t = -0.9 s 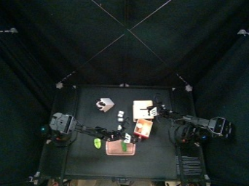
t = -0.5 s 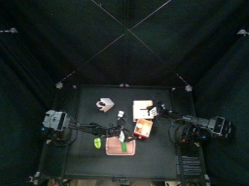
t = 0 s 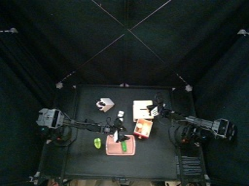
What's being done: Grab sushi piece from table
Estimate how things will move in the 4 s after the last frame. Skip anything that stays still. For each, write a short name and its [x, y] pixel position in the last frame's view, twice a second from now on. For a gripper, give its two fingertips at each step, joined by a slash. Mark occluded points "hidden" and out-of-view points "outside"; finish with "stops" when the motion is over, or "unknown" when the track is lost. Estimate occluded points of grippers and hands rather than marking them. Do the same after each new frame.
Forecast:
robot's left gripper: [128, 131]/[129, 139] [120, 130]/[118, 139] [107, 127]/[105, 137] [102, 127]/[100, 136] stops
robot's right gripper: [146, 108]/[147, 108] [138, 113]/[139, 112] [126, 112]/[127, 111] [121, 110]/[126, 109] [117, 110]/[124, 110] [115, 114]/[123, 113] stops

